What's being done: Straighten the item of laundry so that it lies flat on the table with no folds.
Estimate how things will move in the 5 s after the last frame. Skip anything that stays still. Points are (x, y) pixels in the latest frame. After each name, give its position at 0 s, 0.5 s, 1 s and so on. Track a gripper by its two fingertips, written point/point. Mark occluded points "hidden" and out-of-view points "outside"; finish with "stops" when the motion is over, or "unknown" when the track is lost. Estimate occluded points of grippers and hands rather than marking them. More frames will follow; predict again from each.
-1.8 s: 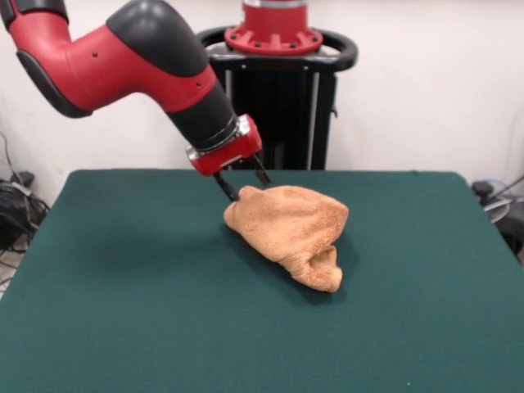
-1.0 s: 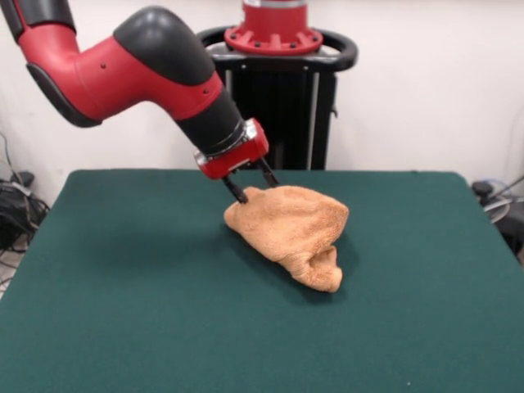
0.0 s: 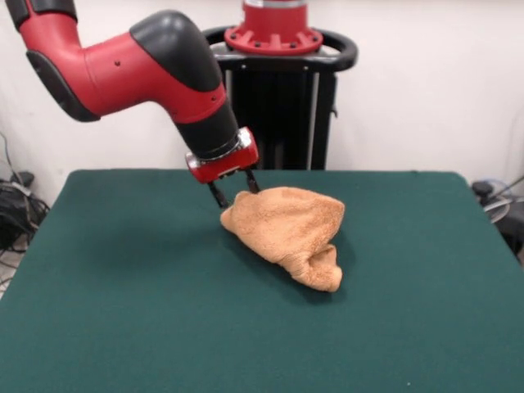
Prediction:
orange towel: (288, 231) (288, 231) (290, 231) (294, 229) (299, 229) (301, 228) (299, 222) (284, 213) (271, 229) (268, 237) (268, 237)
black two-finger gripper: (225, 207)/(257, 194) (229, 206)/(260, 193) (236, 205)/(267, 191) (250, 201)/(281, 188) (263, 192)/(277, 187) (269, 189)/(280, 184) (258, 167)/(268, 163) (249, 141)/(262, 137) (227, 105)/(241, 102) (207, 60)/(223, 58) (208, 55)/(226, 54)

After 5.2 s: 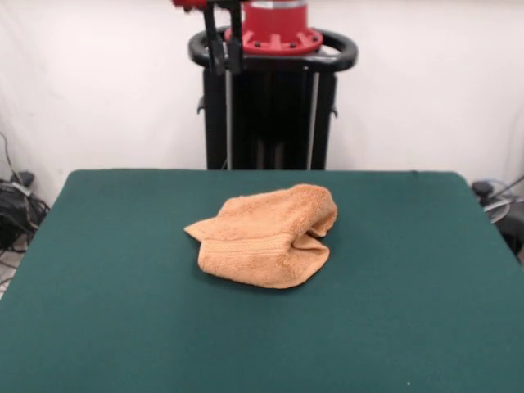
orange towel: (268, 237) (268, 237) (268, 237) (268, 237) (268, 237) (268, 237) (268, 237) (268, 237) (267, 235) (264, 230) (258, 224)
black two-finger gripper: (219, 75)/(236, 73) (244, 136)/(261, 135) (279, 181)/(293, 179) (301, 193)/(314, 190) (317, 197)/(329, 194) (313, 200)/(325, 196) (310, 210)/(323, 206) (307, 228)/(319, 224) (322, 221)/(335, 218) (329, 214)/(340, 210) (311, 206)/(323, 204)

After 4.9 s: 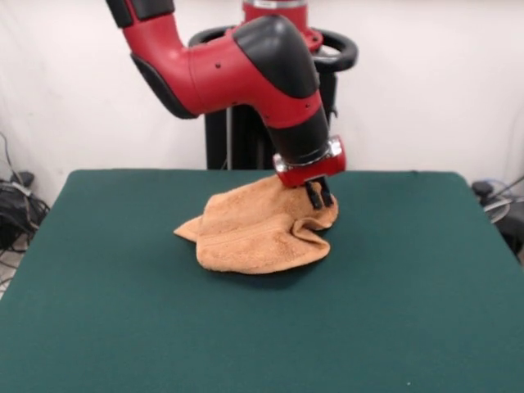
orange towel: (261, 225) (247, 218) (237, 215) stops
black two-finger gripper: (318, 208)/(330, 205) (285, 198)/(296, 196) (260, 196)/(270, 195) (251, 195)/(261, 194) (259, 191)/(270, 190) (275, 187)/(285, 185) (285, 194)/(296, 193) (294, 208)/(305, 206) (298, 207)/(309, 205) (298, 203)/(309, 200) (291, 202)/(301, 200)

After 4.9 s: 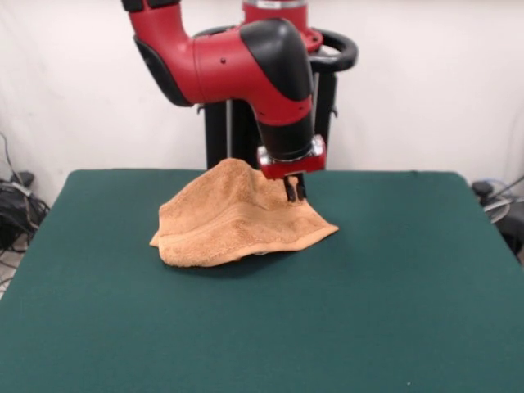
orange towel: (238, 215) (238, 215) (238, 215) (240, 216) (241, 216) (241, 216) (241, 217) (248, 220) (262, 226) stops
black two-finger gripper: (292, 201)/(302, 200) (285, 205)/(295, 203) (282, 208)/(293, 206) (284, 215)/(294, 212) (287, 219)/(298, 218) (288, 220)/(299, 219) (290, 221)/(300, 219) (304, 227)/(314, 224) (341, 241)/(351, 237) (370, 246)/(381, 242) (379, 246)/(390, 241)

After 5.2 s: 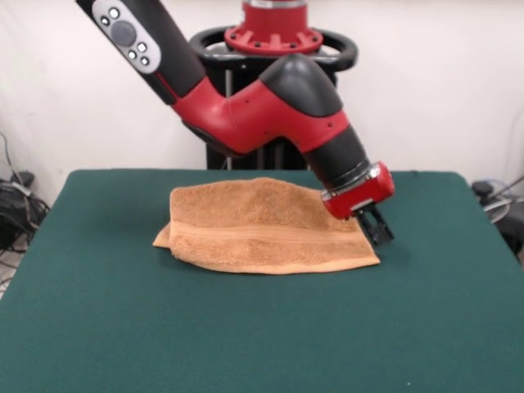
orange towel: (266, 228) (266, 228) (266, 228) (256, 223) (252, 221) (252, 222) (253, 221) stops
black two-finger gripper: (378, 246)/(390, 241) (366, 246)/(377, 243) (346, 231)/(356, 228) (330, 223)/(340, 221) (319, 230)/(330, 228) (320, 248)/(331, 245) (332, 246)/(343, 243) (328, 222)/(339, 221) (302, 212)/(313, 211) (292, 214)/(303, 213) (290, 220)/(301, 219)

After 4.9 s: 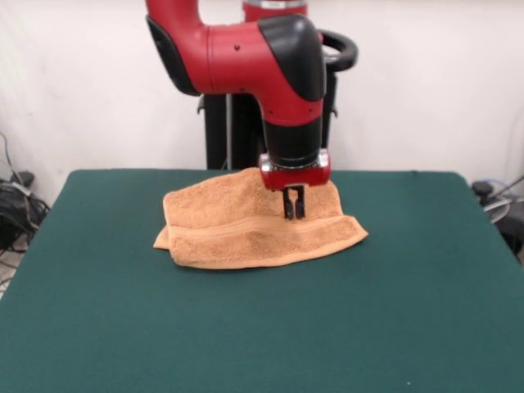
black two-finger gripper: (289, 219)/(300, 218) (294, 227)/(305, 226) (296, 228)/(306, 228) stops

